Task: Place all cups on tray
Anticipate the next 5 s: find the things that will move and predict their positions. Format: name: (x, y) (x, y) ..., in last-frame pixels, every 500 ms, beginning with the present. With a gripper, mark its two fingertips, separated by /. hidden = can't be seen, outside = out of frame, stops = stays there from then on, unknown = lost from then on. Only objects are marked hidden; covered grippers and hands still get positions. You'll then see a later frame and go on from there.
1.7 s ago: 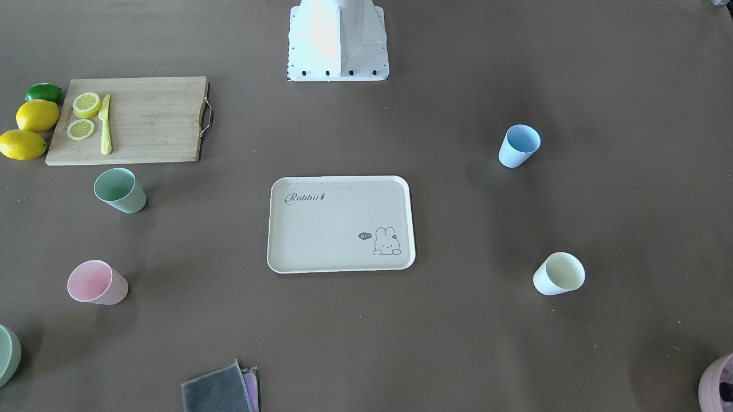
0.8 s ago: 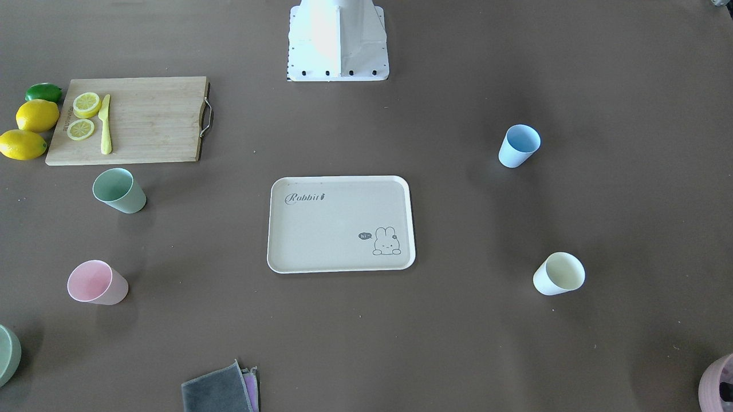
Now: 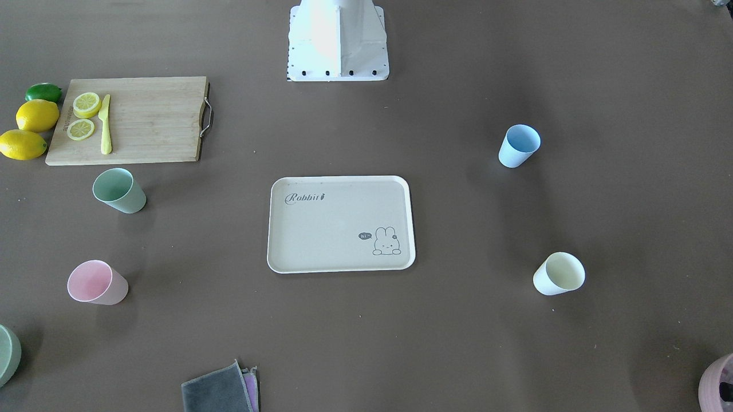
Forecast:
blue cup: (519, 145) (519, 145) (519, 145) (519, 145) (519, 145) (519, 145) (503, 149) (467, 159) (431, 168) (412, 176) (401, 184)
green cup: (119, 190) (119, 190) (119, 190) (119, 190) (119, 190) (119, 190) (119, 190) (119, 190) (119, 190) (140, 191) (172, 192)
robot's left gripper: outside outside outside/(698, 156) (646, 167)/(603, 158) (570, 148)/(532, 140) (564, 149)/(530, 141) (552, 148)/(524, 140) (508, 150)/(507, 150) (450, 169)/(449, 169) (423, 184)/(422, 184) (409, 188)/(408, 188)
robot's right gripper: outside outside outside outside (4, 161)/outside (23, 165)/outside (39, 171)/outside (76, 180)/(39, 193) (107, 185)/(70, 195) (114, 188)/(89, 195) (128, 195)/(127, 196)

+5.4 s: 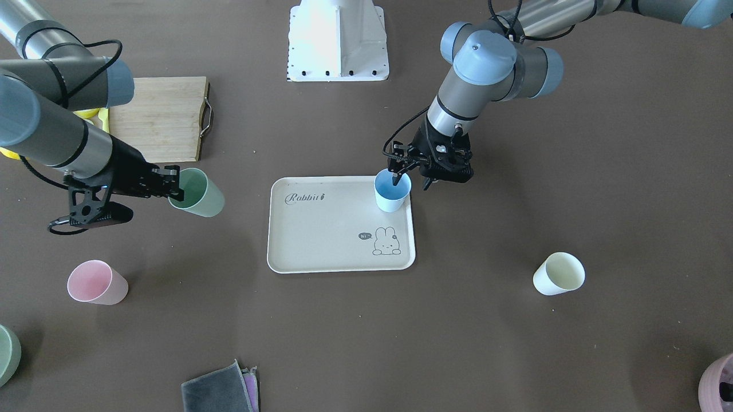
green cup: (197, 192) (271, 189) (306, 189) stops
cream cup: (559, 274) (559, 274) (559, 274) (559, 274) (552, 272) (496, 257) (439, 243) (397, 231) (382, 222) stops
pink cup: (97, 283) (97, 283) (97, 283) (97, 283) (97, 283) (97, 283) (97, 283) (115, 279) (165, 268) (215, 252) (265, 233)
robot's left gripper: (420, 189)/(397, 185) (497, 218)/(455, 209) (598, 277)/(551, 268) (619, 284)/(574, 275) (597, 279)/(564, 272) (535, 273)/(534, 273) (464, 253)/(463, 252) (408, 229)/(406, 229) (397, 223)/(390, 223) (480, 247)/(435, 242) (549, 244)/(501, 237)
robot's right gripper: (181, 197)/(180, 197) (271, 192)/(269, 192) (295, 186)/(286, 186) (283, 189)/(241, 191) (179, 212)/(135, 216) (99, 259)/(50, 264) (81, 279)/(34, 283) (89, 281)/(66, 283) (130, 276)/(129, 276) (246, 239)/(245, 239) (291, 217)/(286, 217)

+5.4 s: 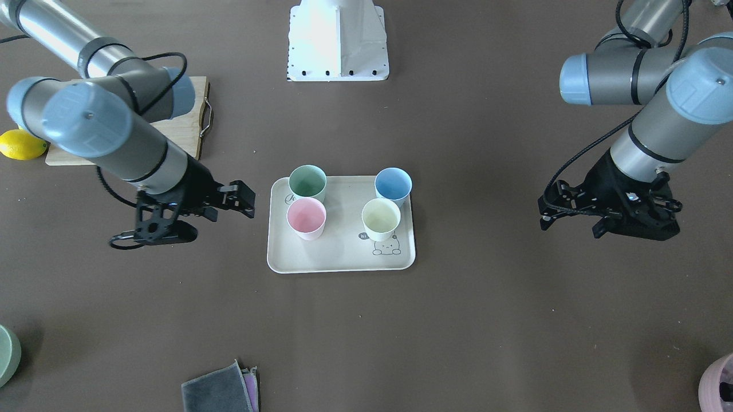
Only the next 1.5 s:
robot's left gripper: (589, 236)/(541, 228) (688, 212)/(637, 201) outside/(685, 164) (725, 165)/(679, 151)
robot's right gripper: (252, 214)/(220, 218) (87, 204)/(43, 214) outside outside

